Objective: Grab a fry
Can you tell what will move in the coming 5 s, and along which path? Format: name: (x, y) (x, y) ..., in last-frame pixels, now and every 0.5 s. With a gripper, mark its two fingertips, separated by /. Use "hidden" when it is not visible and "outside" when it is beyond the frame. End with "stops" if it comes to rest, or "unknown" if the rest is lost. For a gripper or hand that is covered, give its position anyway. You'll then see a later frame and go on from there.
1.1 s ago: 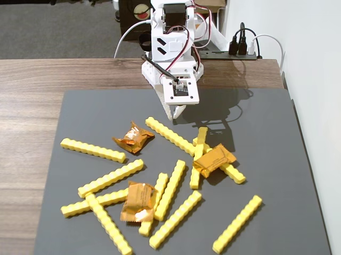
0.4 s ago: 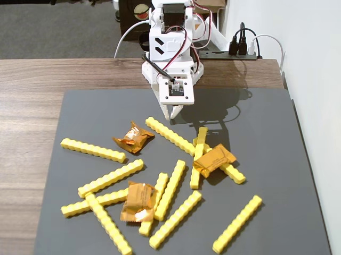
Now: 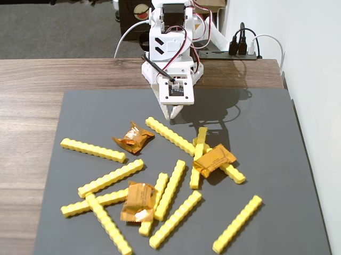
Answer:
yellow crinkle fry: (171, 137) (171, 137) (171, 137) (171, 137) (171, 137) (172, 137) (171, 136) (170, 136) (170, 132) (169, 118) (169, 110)
gripper: (169, 118)/(169, 118) (169, 117)/(169, 117) (163, 108)/(163, 108) (152, 113)/(154, 113) (144, 119)/(161, 114) (148, 126)/(164, 120) (151, 128)/(163, 124) (151, 128)/(155, 126) (158, 118)/(162, 117) (164, 104)/(169, 105) (164, 99)/(168, 99)

